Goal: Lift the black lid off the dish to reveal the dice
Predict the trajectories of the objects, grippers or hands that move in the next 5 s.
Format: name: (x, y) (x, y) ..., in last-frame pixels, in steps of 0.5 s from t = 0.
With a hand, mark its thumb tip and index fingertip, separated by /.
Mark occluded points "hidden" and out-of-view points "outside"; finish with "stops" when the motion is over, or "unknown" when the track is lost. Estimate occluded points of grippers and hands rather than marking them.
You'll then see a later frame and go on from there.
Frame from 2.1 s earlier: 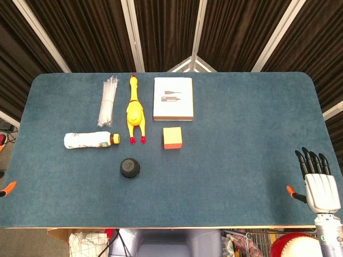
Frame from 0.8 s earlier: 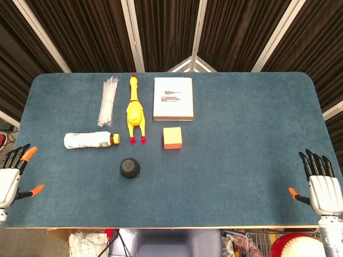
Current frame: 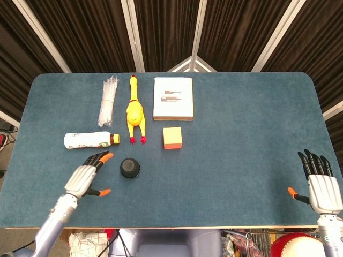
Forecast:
black dome lid: (130, 168) (130, 168) (130, 168) (130, 168) (130, 168) (130, 168) (130, 168) (130, 167) (131, 167) (130, 164) (127, 154)
black dish with dice: (130, 169) (130, 169) (130, 169) (130, 169) (130, 169) (130, 169) (130, 169) (130, 169) (131, 168) (131, 165) (128, 155)
left robot hand: (110, 190)/(113, 154) (120, 186)/(119, 153) (123, 183)/(120, 152) (130, 184)/(127, 153) (133, 186)/(130, 153) (132, 186)/(129, 153) (131, 185)/(128, 152) (132, 181)/(128, 149) (134, 179)/(131, 150) (133, 176)/(130, 148) (131, 167)/(128, 139)
right robot hand: (288, 188)/(299, 152) (290, 187)/(300, 152) (286, 188)/(296, 153) (285, 188)/(294, 153) (284, 188)/(294, 153) (283, 189)/(292, 153) (281, 190)/(289, 154) (279, 191)/(287, 155) stops

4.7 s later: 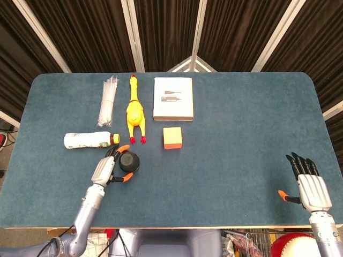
black dome lid: (129, 161) (125, 150) (133, 144) (111, 141) (127, 144) (144, 145) (136, 145) (125, 143) (124, 149) (114, 143) (117, 142)
black dish with dice: (130, 162) (126, 151) (134, 145) (112, 142) (128, 145) (145, 146) (137, 146) (126, 144) (125, 150) (115, 145) (119, 143)
left robot hand: (132, 173)/(129, 146) (130, 163)/(127, 134) (137, 158)/(136, 128) (116, 156)/(116, 127) (131, 159)/(133, 130) (147, 160)/(149, 131) (139, 160)/(141, 131) (129, 158)/(129, 128) (127, 163)/(128, 134) (118, 158)/(118, 129) (122, 157)/(121, 128)

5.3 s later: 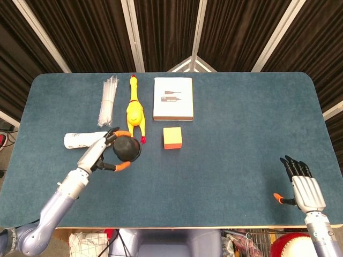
black dome lid: (126, 148) (126, 155) (129, 162) (130, 174) (128, 159) (122, 163) (127, 167) stops
black dish with dice: (128, 149) (128, 156) (130, 163) (131, 175) (129, 160) (123, 164) (128, 168) stops
left robot hand: (130, 163)/(130, 134) (129, 169)/(131, 142) (131, 176)/(135, 149) (131, 187)/(136, 161) (131, 173)/(133, 146) (124, 175)/(127, 152) (128, 178)/(131, 154) (126, 176)/(128, 148) (125, 174)/(126, 143) (130, 178)/(131, 146) (129, 175)/(129, 145)

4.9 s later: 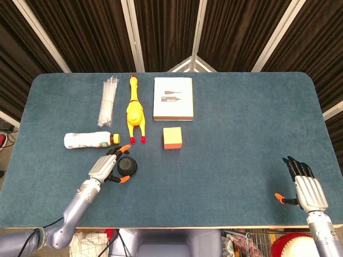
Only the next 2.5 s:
black dome lid: (127, 166) (126, 161) (135, 157) (152, 161) (152, 166) (152, 167)
left robot hand: (129, 176)/(130, 145) (128, 170)/(128, 141) (137, 166)/(136, 136) (153, 171)/(156, 141) (154, 181)/(157, 148) (144, 173)/(145, 136)

